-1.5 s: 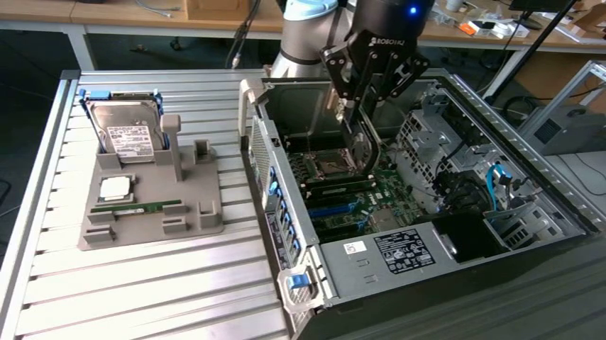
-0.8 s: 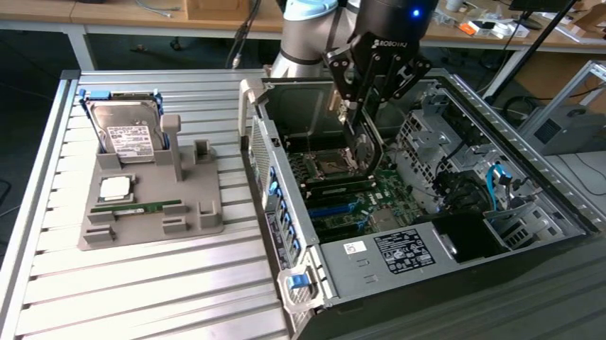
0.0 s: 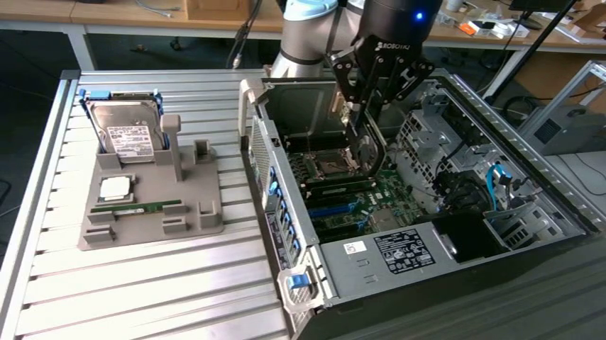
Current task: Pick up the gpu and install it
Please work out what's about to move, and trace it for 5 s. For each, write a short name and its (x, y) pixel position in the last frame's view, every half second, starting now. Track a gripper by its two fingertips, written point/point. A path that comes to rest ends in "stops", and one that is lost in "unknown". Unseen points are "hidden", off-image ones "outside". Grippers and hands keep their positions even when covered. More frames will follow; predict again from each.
graphics card with black fan: (361, 133) (363, 134) (364, 135) (366, 136) (368, 137) (370, 138) (373, 139) (377, 140) (379, 140) stops
gripper: (368, 122)/(356, 122) (369, 123)/(358, 123) (371, 124)/(360, 124) (372, 125)/(361, 125) (374, 126)/(362, 127) (376, 127)/(365, 128) (379, 128)/(368, 129) (382, 130)/(371, 130) (384, 130)/(373, 131) (386, 131)/(376, 132) (389, 132)/(378, 133)

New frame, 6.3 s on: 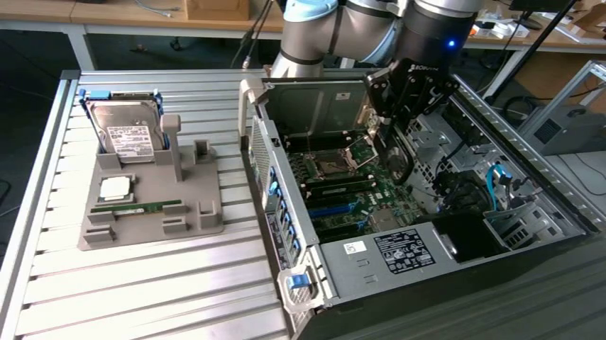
graphics card with black fan: (389, 143) (392, 143) (395, 144) (396, 144) (398, 144) stops
gripper: (396, 134)/(385, 135) (398, 135)/(388, 135) (402, 136)/(391, 136) (404, 137)/(394, 137) (406, 138)/(396, 138) (409, 139)/(399, 140) stops

